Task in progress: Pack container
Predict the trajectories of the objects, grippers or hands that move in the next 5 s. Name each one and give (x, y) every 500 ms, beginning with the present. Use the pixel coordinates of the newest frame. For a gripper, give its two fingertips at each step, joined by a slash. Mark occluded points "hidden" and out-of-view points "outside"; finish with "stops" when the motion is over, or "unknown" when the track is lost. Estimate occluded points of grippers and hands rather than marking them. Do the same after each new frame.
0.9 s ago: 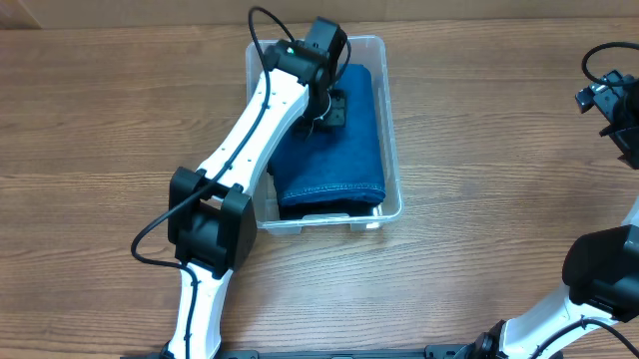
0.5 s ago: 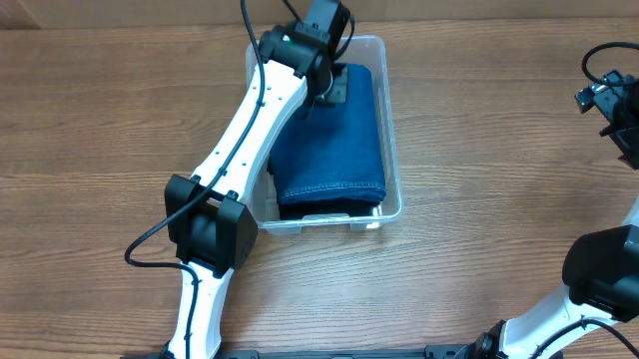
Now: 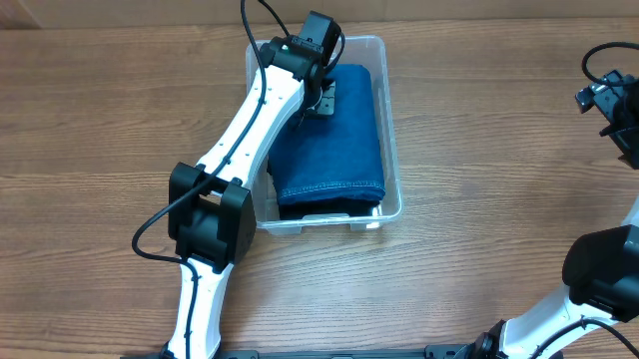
robot's left gripper: (305, 108)/(318, 108) (270, 60)/(328, 61) (181, 101)/(258, 99) (162, 189)/(235, 191) (153, 268)/(220, 272) (207, 189)/(264, 213) (168, 189)/(230, 201) (166, 199)/(225, 206) (175, 206)/(230, 214) stops
robot's right gripper: (586, 113)/(625, 157) (586, 113)/(625, 157) (586, 113)/(625, 157) (586, 113)/(625, 157) (586, 113)/(625, 157) (586, 113)/(625, 157) (586, 113)/(625, 157) (586, 113)/(625, 157) (586, 113)/(625, 158) (586, 113)/(625, 157) (596, 96)/outside

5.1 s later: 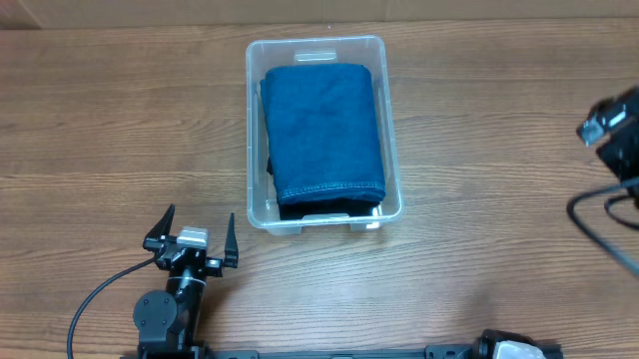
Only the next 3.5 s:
robot's right gripper: (599, 108)/outside (570, 159)/(617, 190) (487, 173)/(533, 176) (477, 193)/(526, 188) (467, 195)/(515, 188) (450, 203)/(501, 198) stops

